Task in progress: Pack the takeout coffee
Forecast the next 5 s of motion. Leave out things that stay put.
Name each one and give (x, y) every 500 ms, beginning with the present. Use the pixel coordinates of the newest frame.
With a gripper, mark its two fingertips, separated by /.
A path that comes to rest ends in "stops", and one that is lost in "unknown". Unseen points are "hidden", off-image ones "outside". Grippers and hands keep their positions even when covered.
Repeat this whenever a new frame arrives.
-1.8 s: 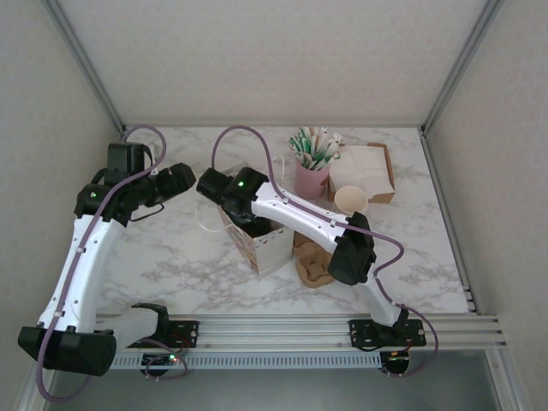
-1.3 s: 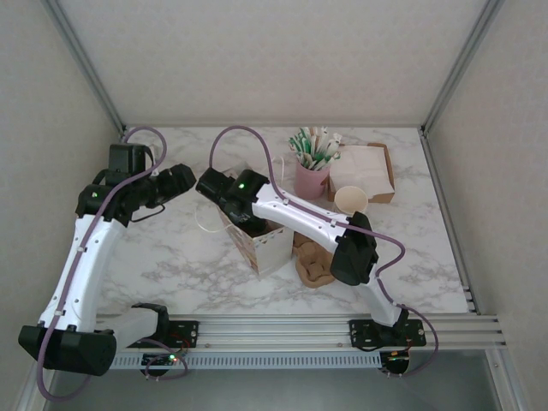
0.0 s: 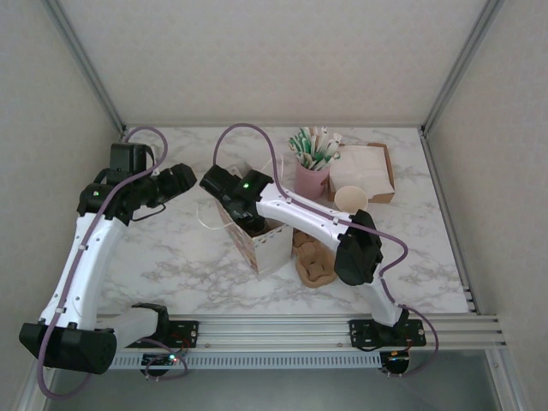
robot's left gripper: (172, 189)/(193, 179) (172, 190)/(193, 179) (172, 190)/(193, 179) (172, 190)/(193, 179) (173, 190)/(194, 179) (179, 191)/(201, 181) (185, 186)/(208, 177) (186, 187)/(209, 177) (189, 188)/(212, 178) (193, 189)/(217, 181) (193, 189)/(216, 182)
robot's right gripper: (235, 208)/(254, 199) (237, 209)/(256, 199) (249, 223)/(266, 211) (252, 230)/(269, 218) (248, 227)/(267, 216) (246, 230)/(265, 220) (249, 238)/(267, 228) (247, 228)/(266, 218) stops

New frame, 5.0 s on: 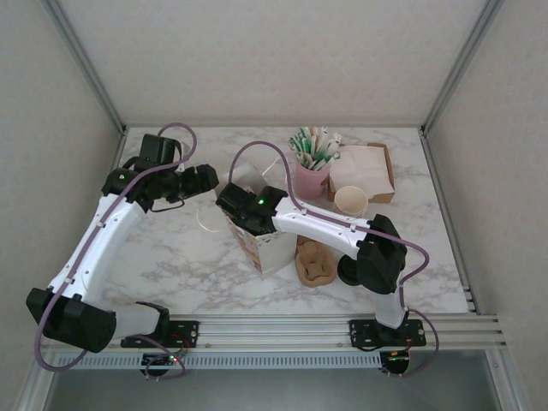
robot's right gripper: (246, 231)/(265, 222) (246, 231)/(264, 221) (245, 231)/(263, 221) (245, 230)/(263, 221) (243, 230)/(269, 217) (241, 222)/(269, 209) (240, 218)/(270, 205) (239, 215)/(272, 200) (244, 205)/(279, 190) (266, 173)/(304, 160) (323, 143)/(357, 143)

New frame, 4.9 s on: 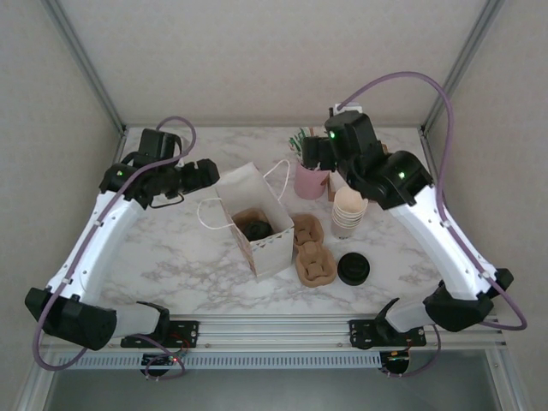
green straw: hidden hidden (314, 158) (314, 158) (313, 158) (313, 157) (315, 149) (321, 124) (302, 148) (278, 184) (260, 215)
robot's left gripper: (191, 184)/(217, 176) (183, 178)/(211, 169) (172, 178)/(199, 169) (171, 178)/(196, 169) stops
robot's right gripper: (313, 143)/(350, 142) (340, 146)/(358, 149) (321, 146)/(331, 147) (312, 149)/(322, 149) (314, 153)/(322, 153) (319, 153)/(320, 153) (326, 129)/(326, 129) (355, 118)/(355, 118) (305, 153)/(305, 153) (281, 173)/(281, 173) (269, 172)/(285, 164)

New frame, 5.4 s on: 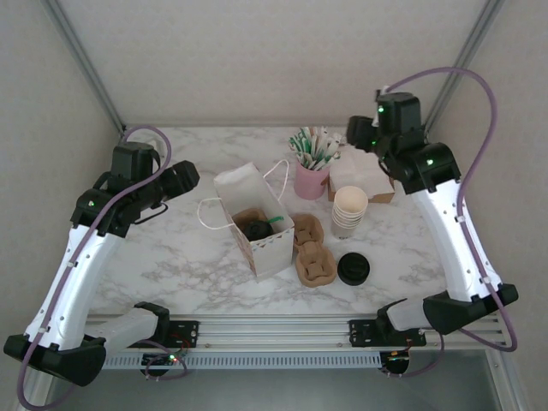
white napkin: (360, 170) (360, 170) (360, 170) (360, 170) (360, 170) (362, 165) (364, 160) (336, 132) (294, 151) (271, 175) (265, 185)
robot's right gripper: (356, 125)/(378, 129) (368, 178)/(383, 194) (361, 185)/(371, 201) (362, 185)/(369, 198) (361, 184)/(366, 192) (369, 178)/(369, 178) (381, 138)/(381, 138) (342, 114)/(342, 114) (293, 141)/(293, 141) (265, 172)/(265, 172) (246, 208)/(247, 207)

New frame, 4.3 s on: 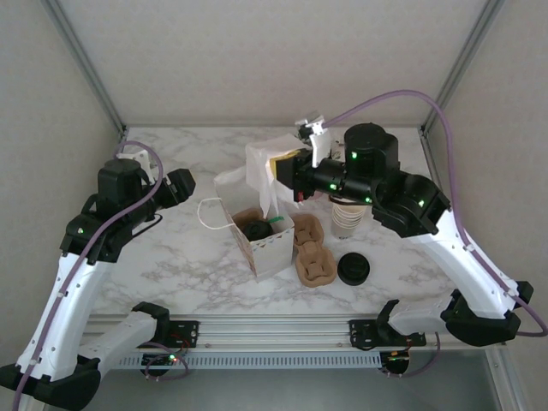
white napkin: (273, 170) (268, 181) (262, 192) (257, 201) (255, 203) (255, 207) (255, 211) (254, 212) (254, 208) stops
robot's left gripper: (165, 184)/(190, 176) (166, 184)/(191, 176) (167, 184)/(192, 176) (167, 184)/(193, 176) (167, 184)/(192, 176) (167, 184)/(192, 176) (166, 184)/(192, 176) (164, 184)/(190, 176) (154, 184)/(187, 173) (141, 174)/(176, 161) (139, 191)/(173, 179)
robot's right gripper: (272, 163)/(272, 163) (250, 193)/(251, 193) (248, 216)/(256, 208) (260, 191)/(283, 175) (255, 194)/(275, 187) (256, 209)/(261, 207) (260, 220)/(261, 220) (252, 216)/(263, 208) (254, 193)/(280, 177) (298, 160)/(339, 144) (378, 170)/(414, 175)

